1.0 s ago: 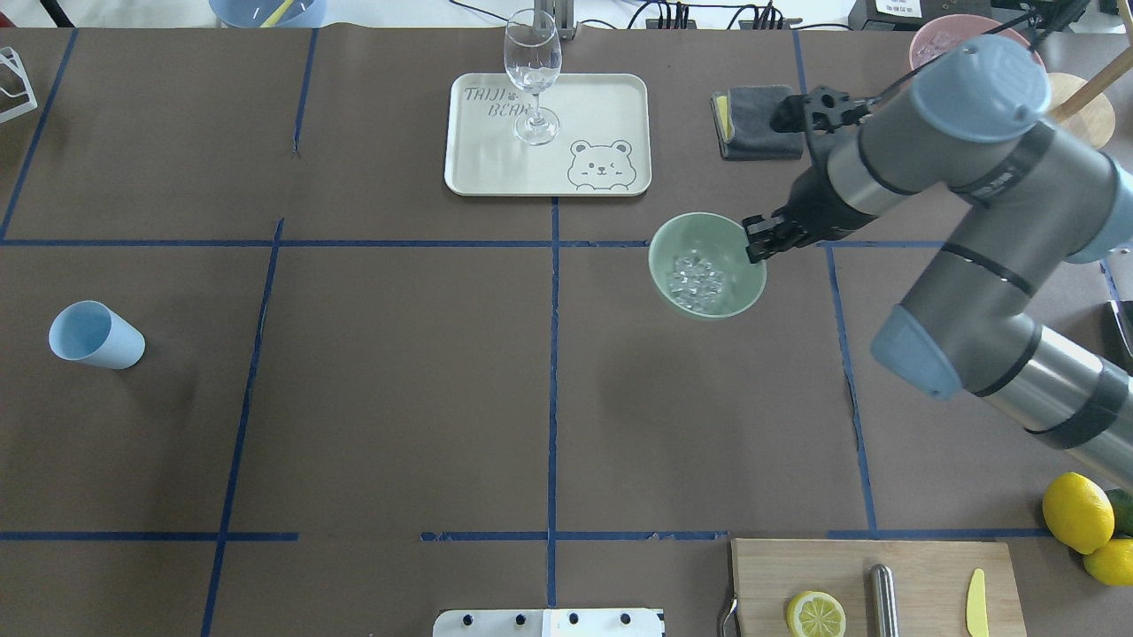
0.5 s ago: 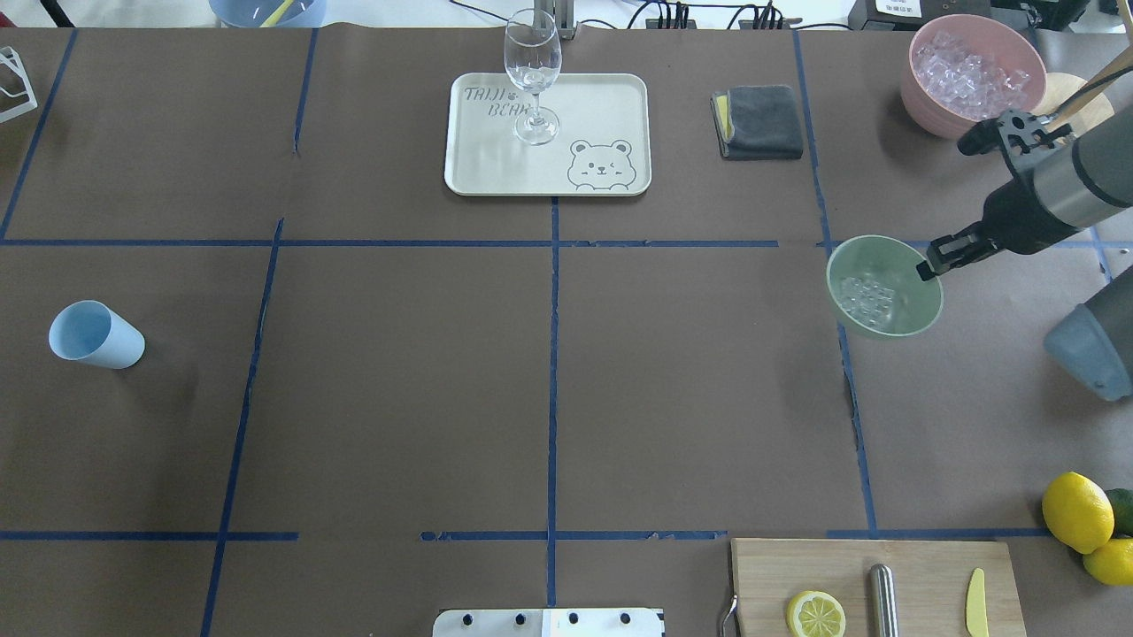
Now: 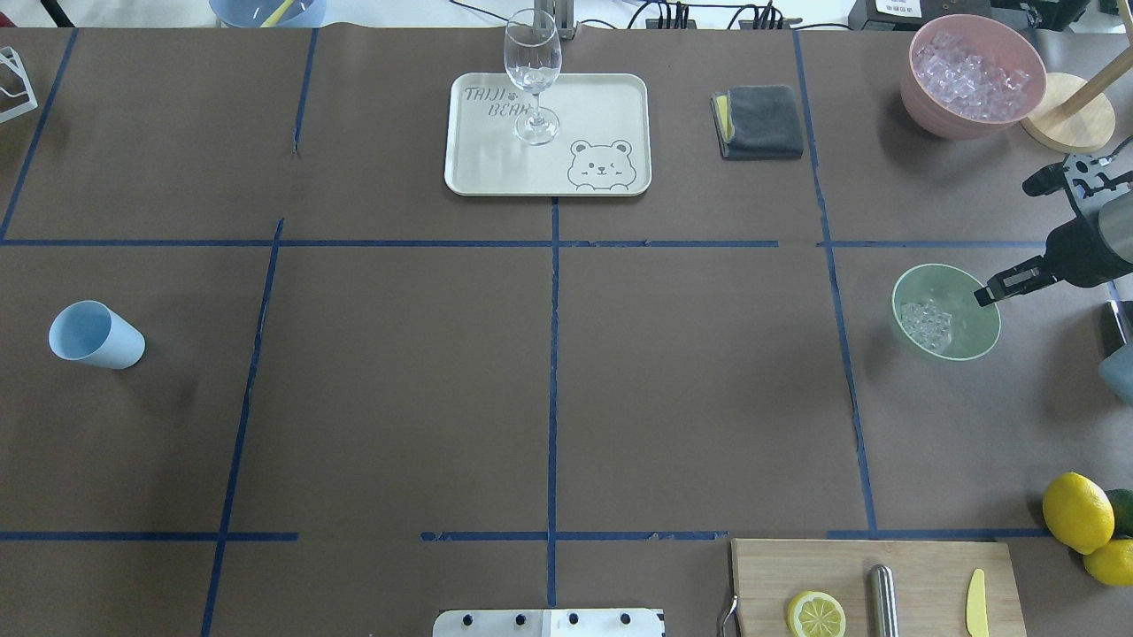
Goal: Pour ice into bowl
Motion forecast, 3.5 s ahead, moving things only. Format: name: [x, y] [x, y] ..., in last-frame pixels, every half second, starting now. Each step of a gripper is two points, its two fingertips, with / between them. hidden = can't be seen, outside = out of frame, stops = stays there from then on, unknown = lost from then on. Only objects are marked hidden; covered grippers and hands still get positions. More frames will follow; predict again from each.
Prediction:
robot's right gripper: [980, 298]/[982, 298] [986, 301]/[989, 300] [1008, 263]/[1046, 253] outside outside outside outside outside

